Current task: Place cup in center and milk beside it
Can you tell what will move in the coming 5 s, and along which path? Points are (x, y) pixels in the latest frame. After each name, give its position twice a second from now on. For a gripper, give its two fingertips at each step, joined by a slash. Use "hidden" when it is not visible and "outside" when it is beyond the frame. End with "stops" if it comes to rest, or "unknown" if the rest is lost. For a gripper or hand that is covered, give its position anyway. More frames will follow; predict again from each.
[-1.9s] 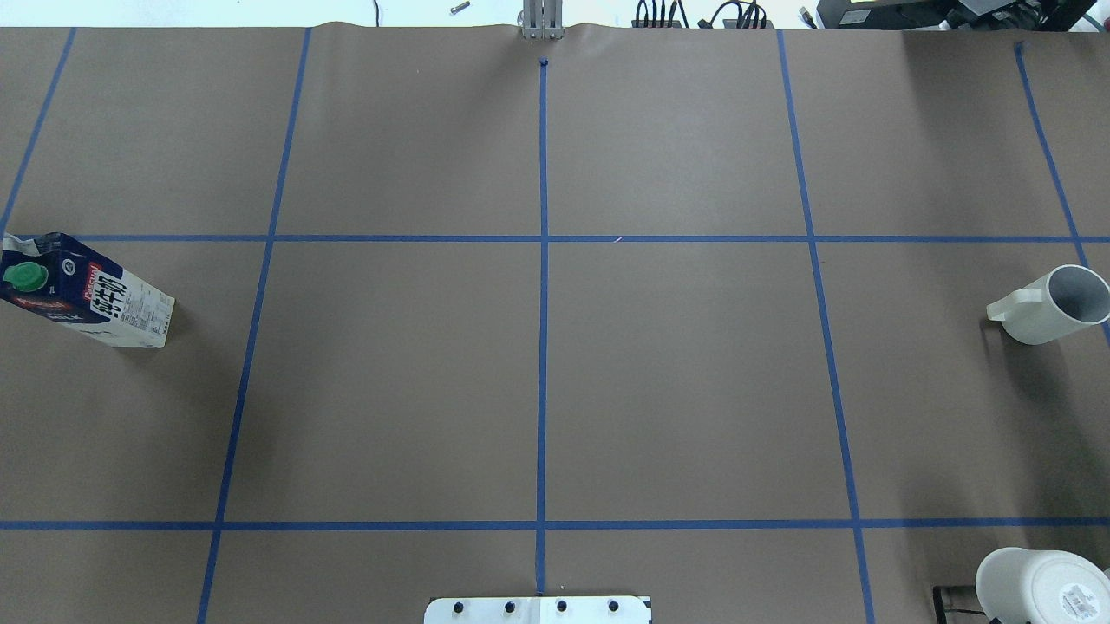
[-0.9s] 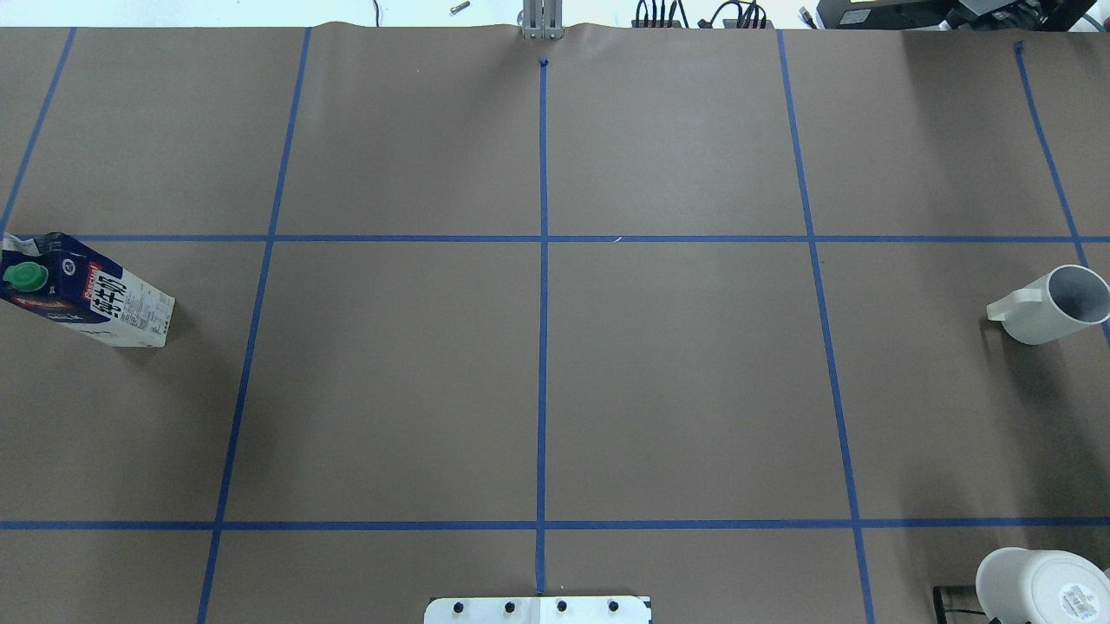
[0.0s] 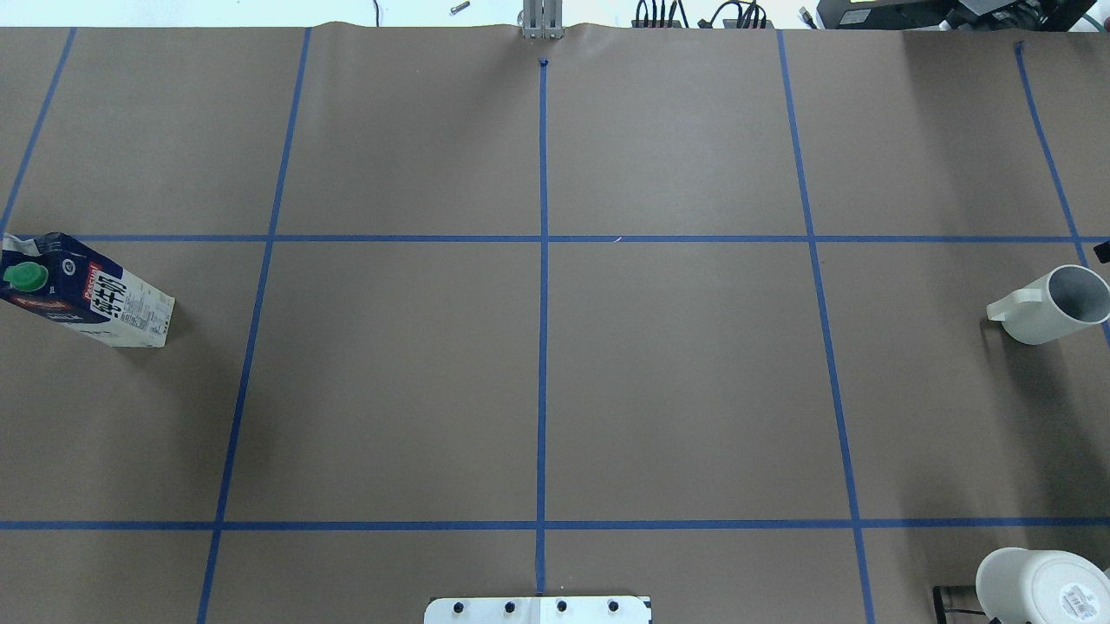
white mug with handle: (1051, 305) (1051, 305) (1051, 305) (1051, 305) (1050, 305) (1047, 304) (971, 290) (841, 267) (710, 244) (621, 233) (567, 231)
robot's right gripper: (1080, 252)/outside (1068, 264)/outside (1059, 281)/outside (1062, 294)/outside (1048, 298)/outside (1049, 306)/(1097, 324) (1050, 297)/(1053, 298) (942, 258)/(945, 258) (755, 236)/(758, 236) (626, 218)/(629, 217) (590, 223)/(593, 223)

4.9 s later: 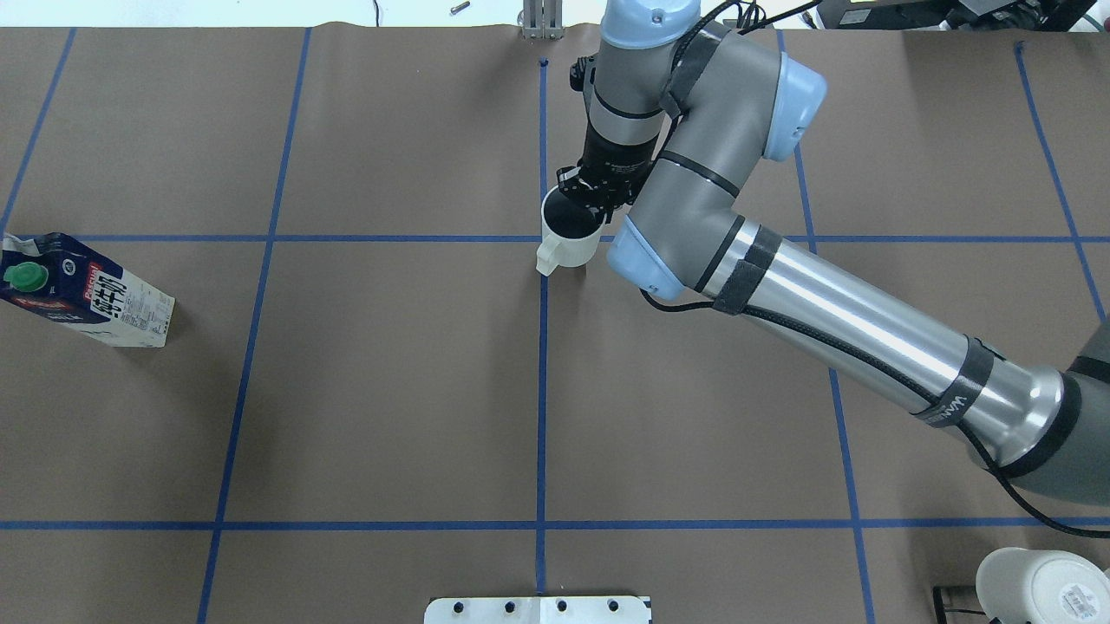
white mug with handle: (569, 229) (562, 235) (555, 241) stops
robot's left gripper: outside outside outside outside outside outside/(42, 213) outside/(67, 224) (4, 248)/(81, 240) (4, 251)/(80, 246) (12, 261)/(87, 256) (24, 269)/(94, 265)
robot's right gripper: (597, 218)/(600, 218) (584, 233)/(586, 233) (575, 236)/(579, 236) (550, 226)/(593, 228) (631, 158)/(697, 172) (757, 160)/(821, 171) (790, 170)/(854, 177) (815, 177)/(878, 183) (844, 183)/(908, 188) (866, 185)/(932, 191) (970, 190)/(1041, 198)

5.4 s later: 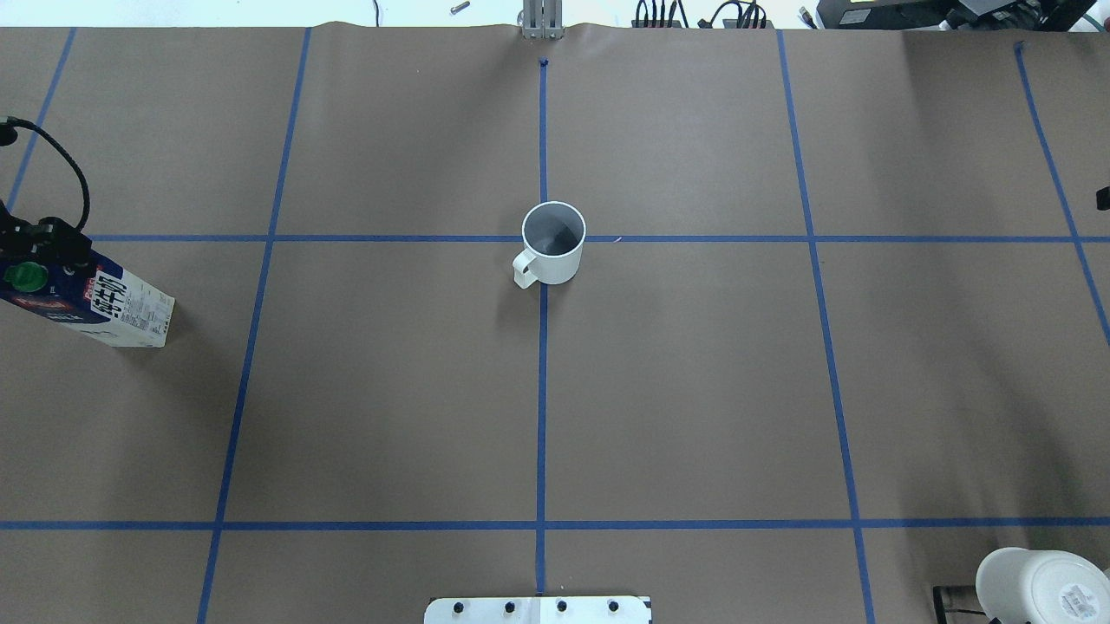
blue and white milk carton: (88, 291) (128, 264) (238, 182) (321, 184) (405, 186) (477, 187) stops
robot's left gripper: (30, 271)/(92, 269) (73, 239)/(122, 238) (198, 152)/(248, 150) (394, 127)/(441, 126) (451, 160)/(495, 158) (450, 163)/(495, 162) (432, 154)/(501, 152) (356, 129)/(429, 124) (129, 131)/(207, 140) outside outside
robot's right gripper: (1081, 200)/outside outside outside outside outside outside outside outside outside outside outside

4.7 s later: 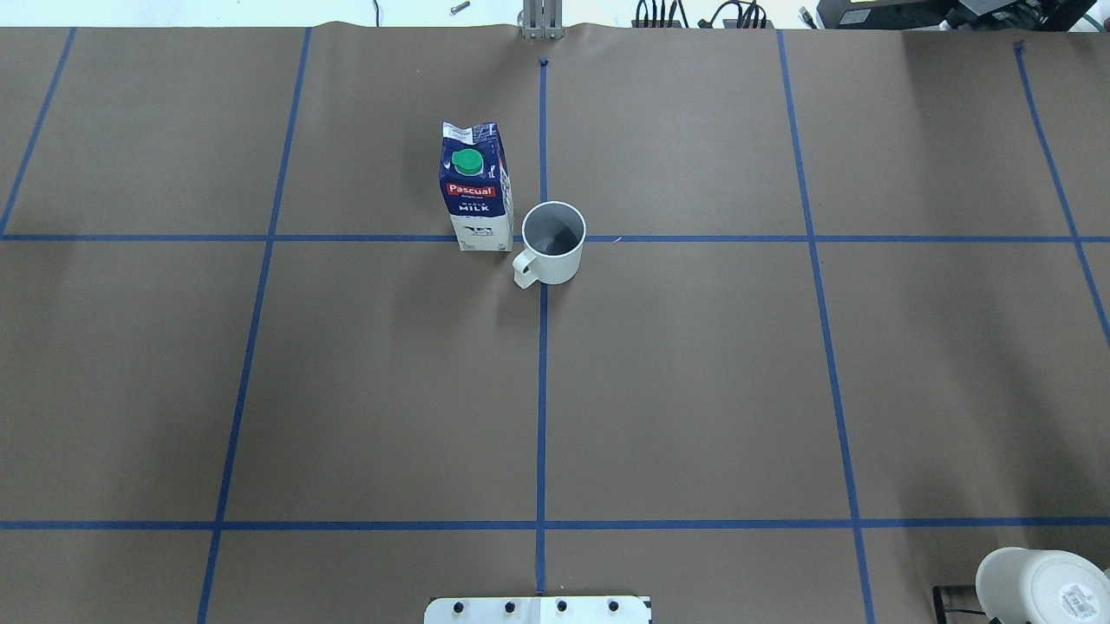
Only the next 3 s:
robot's right gripper: outside outside outside (1107, 241)/outside (1085, 258)/outside stops

